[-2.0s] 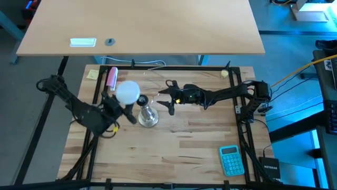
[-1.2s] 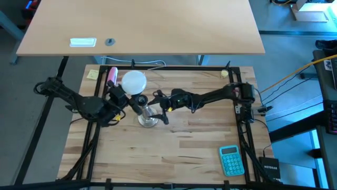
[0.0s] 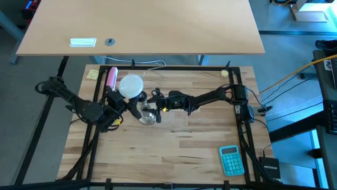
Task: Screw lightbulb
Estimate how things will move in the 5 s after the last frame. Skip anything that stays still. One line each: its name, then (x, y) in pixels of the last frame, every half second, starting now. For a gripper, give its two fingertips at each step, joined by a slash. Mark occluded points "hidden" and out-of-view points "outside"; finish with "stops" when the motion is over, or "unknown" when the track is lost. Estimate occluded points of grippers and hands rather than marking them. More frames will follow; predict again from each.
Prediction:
white globe lightbulb: (132, 88) (136, 88) (137, 89) (142, 94) (144, 96) (145, 97) (146, 98) (145, 93) stops
silver lamp base with black socket: (146, 110) (146, 110) (146, 110) (150, 119) (150, 120) (150, 119) (150, 118) (150, 115) stops
robot's left gripper: (136, 85)/(141, 89) (140, 86)/(145, 90) (141, 88)/(146, 92) (145, 91)/(149, 97) (155, 102)/(156, 109) (157, 106)/(157, 114) (153, 97)/(155, 104) (149, 90)/(151, 97) stops
robot's right gripper: (143, 108)/(143, 102) (143, 107)/(143, 102) (143, 108)/(143, 103) (146, 116)/(145, 111) (153, 126)/(150, 122) (150, 123)/(148, 119) (149, 117)/(147, 106) (153, 113)/(152, 102) (144, 117)/(143, 108) (146, 118)/(145, 109) (148, 117)/(146, 107)

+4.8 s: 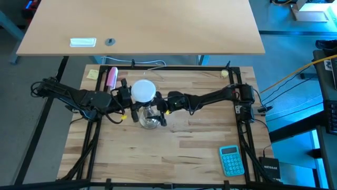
white globe lightbulb: (144, 92) (144, 92) (144, 90) (144, 89) (144, 89) (144, 88) (143, 84) (143, 83) (144, 85) (145, 92) (140, 83)
silver lamp base with black socket: (148, 114) (148, 114) (148, 114) (148, 114) (148, 113) (148, 112) (149, 110) (149, 112) (150, 116) (153, 123) (152, 112)
robot's left gripper: (148, 90)/(151, 97) (148, 90)/(151, 96) (149, 89)/(151, 95) (149, 89)/(152, 95) (149, 89)/(152, 95) (150, 89)/(152, 95) (146, 82)/(150, 87) (147, 81)/(151, 86) (150, 86)/(153, 92) (152, 95)/(153, 102) (147, 82)/(149, 87)
robot's right gripper: (146, 118)/(145, 108) (155, 113)/(153, 101) (163, 121)/(162, 111) (151, 121)/(150, 111) (146, 119)/(146, 112) (146, 116)/(146, 112) (147, 111)/(148, 107) (148, 113)/(148, 108) (147, 119)/(147, 114) (152, 129)/(150, 125) (151, 114)/(151, 109)

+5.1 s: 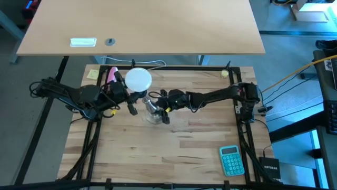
white globe lightbulb: (139, 81) (140, 79) (140, 80) (138, 81) (136, 89) (137, 98) (139, 98) (140, 99) (140, 100) (138, 98) (143, 89)
robot's left gripper: (146, 81)/(149, 87) (148, 85)/(150, 91) (145, 79)/(148, 85) (144, 80)/(147, 86) (143, 92)/(144, 98) (143, 97)/(145, 103) (145, 98)/(146, 104) (147, 99)/(148, 106) (147, 99)/(149, 106) (146, 99)/(148, 105) (150, 84)/(154, 89)
robot's right gripper: (151, 113)/(150, 108) (151, 114)/(151, 110) (153, 116)/(153, 109) (164, 111)/(164, 100) (173, 99)/(174, 87) (165, 103)/(167, 88) (162, 103)/(166, 88) (156, 101)/(162, 87) (148, 100)/(151, 85) (165, 105)/(165, 89) (168, 99)/(168, 87)

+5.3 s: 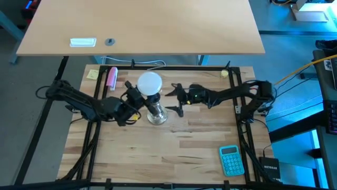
white globe lightbulb: (150, 84) (150, 86) (151, 87) (152, 87) (152, 87) (152, 87) (153, 93) (155, 99) (154, 105) (153, 104) (153, 100)
silver lamp base with black socket: (156, 110) (156, 110) (156, 110) (156, 110) (156, 110) (156, 110) (159, 119) (163, 128) (165, 133) (165, 130) (164, 122)
robot's left gripper: (154, 82)/(159, 87) (155, 85)/(159, 89) (156, 86)/(160, 90) (156, 86)/(160, 90) (156, 86)/(160, 90) (156, 86)/(160, 90) (158, 89)/(162, 93) (166, 99)/(166, 105) (166, 112)/(163, 118) (167, 107)/(163, 116) (165, 102)/(161, 113)
robot's right gripper: (165, 107)/(165, 97) (163, 107)/(163, 97) (163, 108)/(164, 98) (163, 113)/(162, 103) (154, 116)/(154, 106) (152, 113)/(152, 108) (155, 119)/(153, 115) (161, 133)/(158, 128) (164, 142)/(160, 138) (161, 136)/(158, 132) (161, 129)/(159, 124)

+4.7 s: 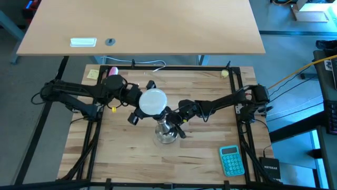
white globe lightbulb: (153, 103) (153, 98) (147, 91) (145, 85) (145, 81) (145, 79) (149, 71) (154, 69) stops
silver lamp base with black socket: (165, 127) (163, 119) (162, 115) (161, 110) (160, 106) (159, 104) (159, 99) stops
robot's left gripper: (168, 105)/(163, 116) (164, 98)/(161, 109) (160, 88)/(159, 99) (155, 86)/(155, 97) (152, 80)/(154, 91) (151, 81)/(153, 91) (145, 76)/(148, 86) (142, 71)/(147, 81) (142, 76)/(150, 84) (146, 72)/(155, 81) (151, 70)/(159, 79)
robot's right gripper: (162, 134)/(159, 129) (160, 124)/(159, 119) (159, 117)/(159, 112) (159, 114)/(159, 109) (158, 109)/(158, 104) (156, 107)/(156, 102) (155, 103)/(155, 98) (155, 99)/(156, 94) stops

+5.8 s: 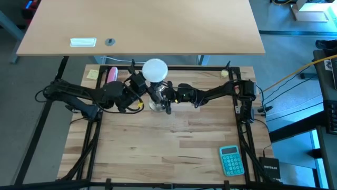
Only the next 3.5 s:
white globe lightbulb: (155, 71) (155, 75) (153, 87) (150, 97) (152, 92) (151, 80) (151, 75) (150, 75)
silver lamp base with black socket: (158, 97) (160, 103) (163, 119) (165, 126) (163, 117) (162, 109) (161, 105) (159, 103)
robot's left gripper: (158, 69)/(162, 74) (160, 73)/(164, 78) (168, 92)/(167, 98) (166, 102)/(164, 108) (167, 96)/(163, 107) (158, 86)/(156, 98) (150, 78)/(151, 90) (136, 69)/(141, 78)
robot's right gripper: (154, 100)/(155, 95) (156, 105)/(156, 100) (162, 128)/(159, 124) (163, 136)/(160, 131) (160, 122)/(159, 117) (159, 113)/(158, 108) (159, 110)/(158, 105) (156, 106)/(157, 101)

